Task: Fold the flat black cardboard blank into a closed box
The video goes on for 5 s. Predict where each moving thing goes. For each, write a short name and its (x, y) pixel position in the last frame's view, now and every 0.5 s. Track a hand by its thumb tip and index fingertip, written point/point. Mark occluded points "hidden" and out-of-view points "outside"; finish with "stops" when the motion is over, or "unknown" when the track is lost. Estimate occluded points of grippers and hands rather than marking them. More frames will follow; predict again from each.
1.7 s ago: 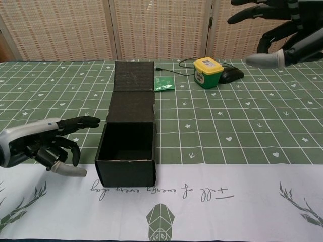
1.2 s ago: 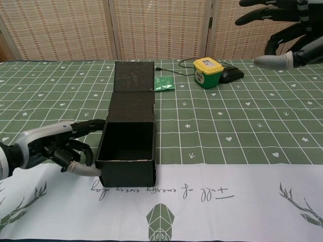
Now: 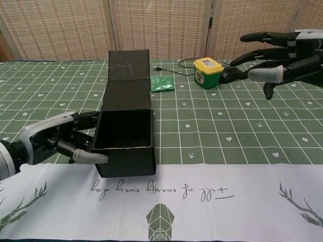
black cardboard box: (126, 119) (131, 102) (135, 93) (135, 87) (124, 86) (124, 97) (123, 114) (122, 128) (120, 137) (123, 142) (129, 148)
left robot hand: (107, 159)/(108, 115) (111, 145)/(112, 99) (116, 140)/(116, 93) (117, 140)/(117, 95) (110, 141)/(111, 100) (110, 146)/(111, 104) (109, 148)/(109, 106) (109, 151)/(107, 109) (104, 152)/(104, 111) (107, 156)/(107, 114) (114, 162)/(113, 117)
right robot hand: (248, 74)/(241, 39) (207, 57)/(199, 55) (172, 48)/(166, 57) (153, 53)/(144, 55) (154, 92)/(136, 49) (157, 107)/(134, 45) (163, 126)/(132, 62) (178, 152)/(130, 86) (185, 169)/(127, 102) (164, 163)/(113, 97) (141, 161)/(98, 98)

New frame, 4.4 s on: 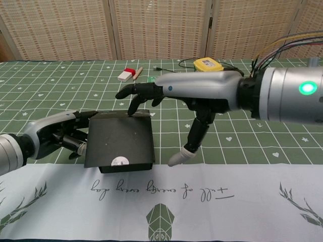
black cardboard box: (122, 141) (128, 147) (127, 150) (123, 151) (122, 150) (129, 153) (132, 154) (134, 155) (135, 157) (141, 157) (149, 149)
left robot hand: (106, 154)/(106, 114) (112, 161)/(112, 116) (105, 155)/(106, 111) (85, 131)/(85, 91) (91, 155)/(97, 110) (103, 174)/(116, 120) (107, 177)/(120, 122) (106, 174)/(119, 121) (103, 165)/(111, 112) (83, 145)/(88, 95) (77, 133)/(78, 86)
right robot hand: (169, 164)/(116, 97) (146, 161)/(101, 98) (150, 163)/(107, 105) (154, 163)/(115, 115) (153, 160)/(116, 112) (156, 161)/(120, 112) (160, 156)/(126, 111) (165, 152)/(130, 107) (153, 155)/(124, 110) (156, 165)/(129, 126) (168, 158)/(143, 128)

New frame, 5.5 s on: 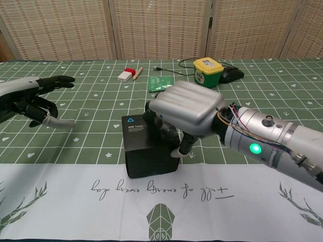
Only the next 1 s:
left robot hand: (75, 125)/(75, 79) (75, 124)/(74, 78) (55, 111)/(58, 58)
right robot hand: (172, 154)/(147, 120) (167, 147)/(148, 120) (189, 107)/(168, 79)

